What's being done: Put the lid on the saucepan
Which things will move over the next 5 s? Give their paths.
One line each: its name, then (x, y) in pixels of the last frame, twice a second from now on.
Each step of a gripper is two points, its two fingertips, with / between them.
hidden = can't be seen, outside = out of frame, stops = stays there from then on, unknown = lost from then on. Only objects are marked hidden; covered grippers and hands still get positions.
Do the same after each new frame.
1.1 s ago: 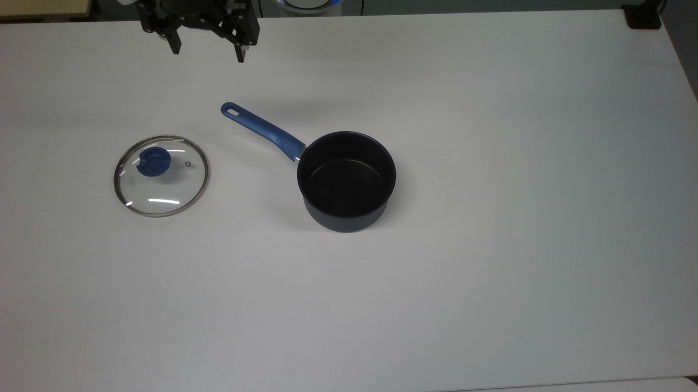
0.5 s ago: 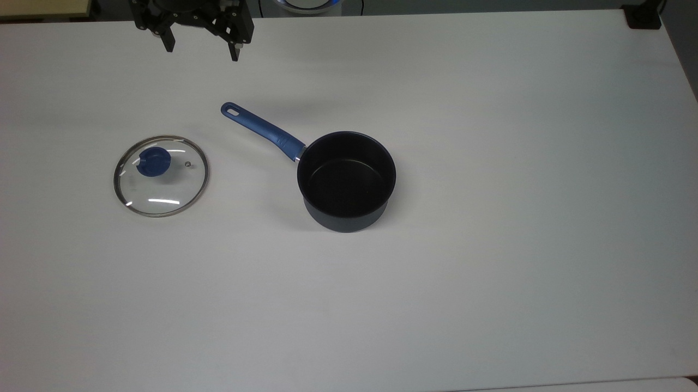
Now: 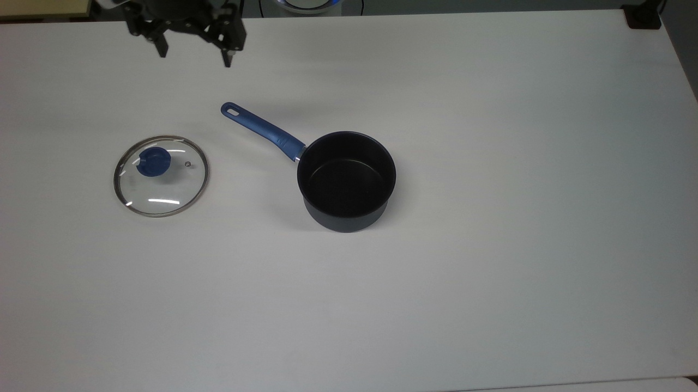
glass lid with blue knob: (161, 175) (161, 175) (161, 175) (161, 175) (171, 173) (196, 166) (297, 172) (347, 177) stops
gripper: (167, 52)/(226, 62) (124, 113)/(179, 124) (124, 150)/(175, 155) (132, 162)/(176, 164) (141, 165)/(172, 166) (162, 152)/(197, 153) (292, 161)/(327, 159) (333, 168)/(365, 164) (336, 170)/(368, 165) (321, 167)/(372, 160) (217, 85)/(281, 92)

